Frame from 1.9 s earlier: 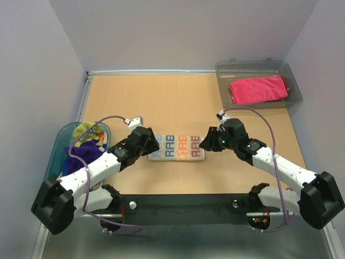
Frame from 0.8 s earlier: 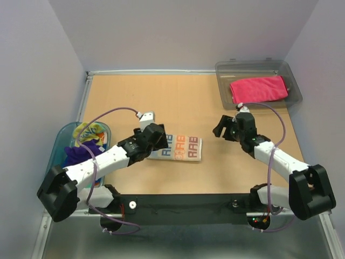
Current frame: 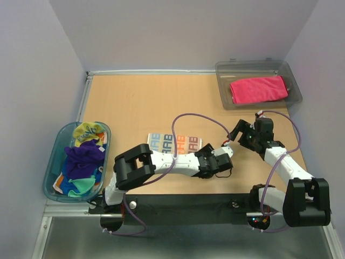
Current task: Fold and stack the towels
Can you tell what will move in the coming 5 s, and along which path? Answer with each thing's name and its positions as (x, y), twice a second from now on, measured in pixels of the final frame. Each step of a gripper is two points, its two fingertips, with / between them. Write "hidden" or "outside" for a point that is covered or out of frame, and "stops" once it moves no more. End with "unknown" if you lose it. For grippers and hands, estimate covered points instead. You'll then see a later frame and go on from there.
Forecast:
robot's left gripper: (197, 155)/(206, 166) (194, 155)/(199, 162) (191, 156)/(191, 156) (195, 151)/(195, 151) (192, 147)/(203, 155) (190, 150)/(200, 156) (193, 152)/(196, 153) (192, 154)/(192, 154) (189, 154)/(189, 154) (181, 153)/(192, 158) (149, 143)/(162, 143)
robot's right gripper: (227, 136)/(240, 142) (226, 136)/(239, 142) (220, 138)/(231, 145) (205, 140)/(212, 149) (215, 134)/(226, 142) (219, 136)/(230, 143) (217, 137)/(228, 145) (204, 137)/(212, 145) (190, 136)/(196, 146) (195, 136)/(202, 145) (200, 139)/(211, 144)

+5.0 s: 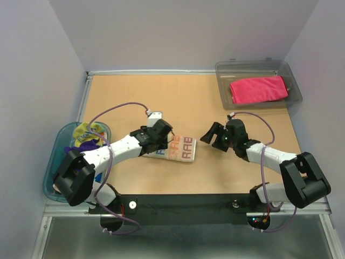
cream towel with colored letters: (169, 147) (170, 146) (182, 147) (185, 147) (185, 147) (185, 147) (184, 148) (183, 146) (180, 143) (178, 140) (179, 143)
robot's left gripper: (149, 143)/(162, 143) (142, 146)/(147, 145) (156, 152)/(161, 150) (154, 162)/(163, 158) (159, 161)/(164, 159) (160, 162)/(165, 159) (161, 163)/(162, 163) (160, 162)/(160, 162) (153, 142)/(153, 142) (147, 129)/(147, 129) (151, 144)/(151, 144)
robot's right gripper: (200, 139)/(211, 144) (189, 141)/(194, 142) (195, 147)/(198, 147) (206, 138)/(213, 140) (211, 148)/(216, 150) (211, 153)/(211, 153) (211, 152)/(211, 152) (210, 150)/(210, 150) (206, 130)/(206, 130) (200, 114)/(200, 114) (203, 127)/(203, 127)

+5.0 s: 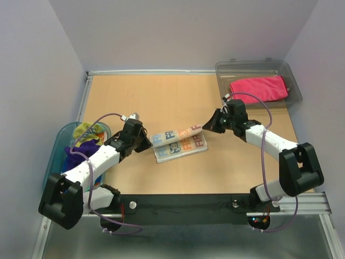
robot's left gripper: (151, 144)/(151, 144) (156, 154)/(156, 154) (156, 158)/(156, 158) (153, 162)/(161, 159) (157, 152)/(162, 150) (153, 151)/(157, 149) (154, 132)/(170, 133) (196, 142)/(207, 149) (199, 149)/(205, 160) (198, 153)/(202, 166) (198, 151)/(201, 160)
robot's right gripper: (204, 127)/(204, 127) (206, 137)/(206, 137) (207, 141)/(207, 141) (207, 140)/(212, 142) (200, 135)/(204, 136) (204, 151)/(207, 152) (220, 130)/(234, 136) (225, 134)/(238, 141) stops

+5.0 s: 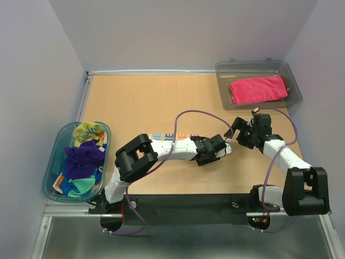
cream towel with colored letters: (176, 146) (176, 146) (176, 146) (176, 146) (177, 147) (180, 147) (194, 122) (217, 94) (243, 83) (250, 87) (253, 89)
robot's left gripper: (198, 151)/(201, 160) (199, 154)/(199, 154) (198, 157)/(198, 157) (200, 151)/(200, 151) (202, 151)/(202, 151) (202, 147)/(207, 153) (161, 120)/(179, 125) (121, 121)/(140, 118) (118, 122)/(137, 119) stops
robot's right gripper: (224, 135)/(238, 142) (220, 136)/(232, 143) (208, 139)/(215, 148) (198, 140)/(203, 150) (192, 141)/(196, 149) (192, 142)/(192, 142) (204, 118)/(204, 118) (229, 82)/(229, 82) (258, 76)/(258, 76) (264, 77)/(264, 77) (268, 85)/(269, 85)

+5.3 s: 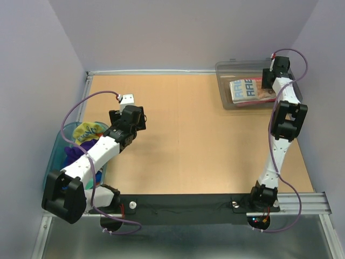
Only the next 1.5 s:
robot's left gripper: (120, 123)/(138, 121) (113, 117)/(133, 113) (91, 127)/(109, 119) (84, 136)/(101, 128)
robot's right gripper: (269, 87)/(281, 87) (288, 76)/(307, 83) (295, 96)/(317, 108) (271, 122)/(292, 129)

